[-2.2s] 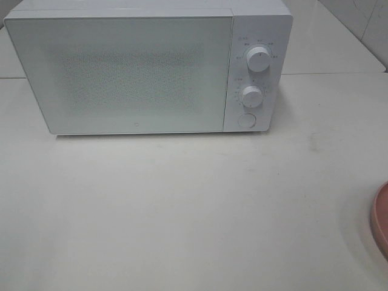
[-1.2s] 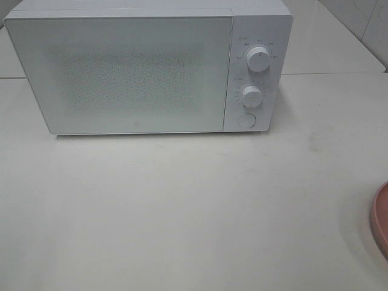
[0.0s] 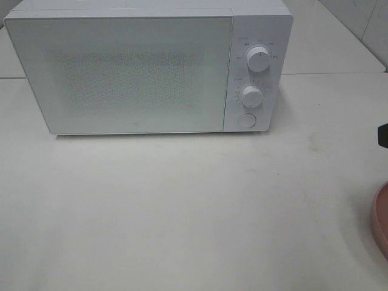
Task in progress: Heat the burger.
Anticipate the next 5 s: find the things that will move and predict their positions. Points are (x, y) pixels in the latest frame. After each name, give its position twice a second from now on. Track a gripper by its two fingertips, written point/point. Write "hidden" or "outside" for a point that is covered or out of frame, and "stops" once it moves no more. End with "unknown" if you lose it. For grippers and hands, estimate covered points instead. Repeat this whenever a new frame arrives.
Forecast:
black robot gripper: outside (352, 92)/(360, 90) (319, 92)/(327, 90) (279, 100)/(288, 98) (250, 113)/(258, 113) (249, 113)/(257, 114) (252, 114)/(257, 117) (256, 121)/(257, 126) (255, 133)/(255, 138) (251, 134)/(251, 139) (247, 128)/(248, 132)

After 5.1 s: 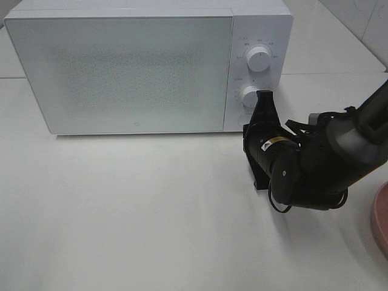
white microwave door: (125, 73) (125, 73) (126, 76) (126, 78) (118, 90) (104, 108) (89, 126) (87, 129) stops
black robot gripper: (247, 127)/(247, 131) (246, 122)/(246, 125) (245, 120)/(246, 123) (245, 118)/(245, 122) (245, 117)/(246, 121) (247, 116)/(248, 120) (249, 115)/(250, 120) (254, 123)/(255, 127) (251, 134)/(254, 138) (247, 153)/(251, 156) (258, 185)/(264, 187)

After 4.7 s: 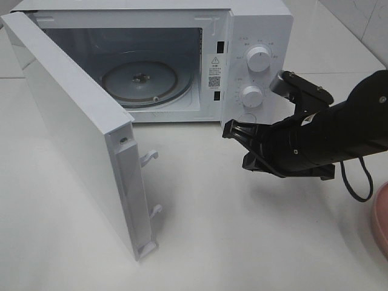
black robot gripper: (246, 162)/(250, 165) (266, 200)/(273, 201) (312, 212)/(346, 211) outside outside outside outside outside (353, 252)/(385, 239) (367, 252)/(383, 241) (378, 252)/(385, 242)

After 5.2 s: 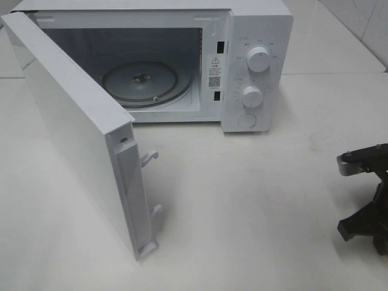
pink plate: (386, 226) hidden hidden hidden hidden (384, 185) (378, 177) (369, 177) (354, 174) (327, 174) (297, 175)
burger: hidden hidden hidden hidden hidden hidden hidden (383, 143) (363, 142) (321, 140) (282, 136)
black robot gripper: (381, 252)/(387, 242) outside outside outside outside outside outside (384, 210)/(387, 195) (376, 199)/(381, 183) (358, 193)/(361, 177) (333, 191)/(337, 176)

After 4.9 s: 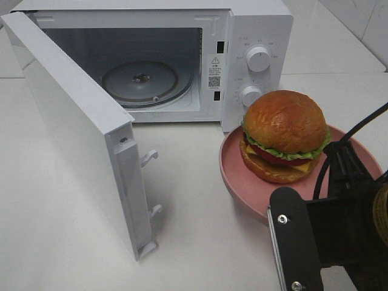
pink plate: (300, 176) (286, 169) (272, 163) (257, 157) (247, 157) (231, 144) (214, 130) (198, 123) (183, 117) (173, 113) (161, 105)
burger: (285, 136) (268, 134) (251, 131) (234, 128) (222, 131) (209, 119) (194, 106) (179, 99) (165, 95) (155, 92) (142, 85)
black robot gripper: (335, 192)/(338, 176) (328, 189)/(332, 175) (322, 187)/(326, 174) (313, 189)/(319, 175) (301, 190)/(309, 177) (281, 169)/(289, 157) (259, 152)/(266, 139) (239, 141)/(245, 129) (218, 130)/(224, 119) (203, 123)/(209, 112) (186, 114)/(192, 103)

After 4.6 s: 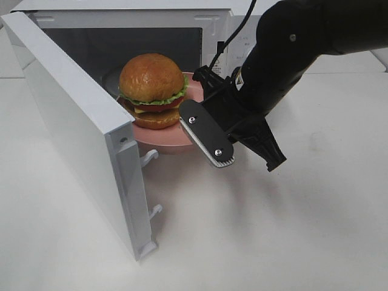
pink plate: (170, 112) (158, 104) (148, 95) (144, 87) (145, 84) (148, 81) (150, 79) (149, 79) (145, 77) stops
burger: (152, 91) (140, 84) (130, 75) (129, 66) (132, 62) (136, 59) (139, 57) (138, 57) (135, 56) stops
black robot gripper: (199, 121)/(206, 110) (183, 113)/(188, 102) (169, 104)/(174, 93) (161, 97)/(166, 87) (159, 94)/(163, 84) (159, 93)/(163, 83) (159, 92)/(162, 82) (158, 91)/(161, 81) (155, 90)/(157, 78) (156, 94)/(155, 72) (160, 106)/(158, 70)

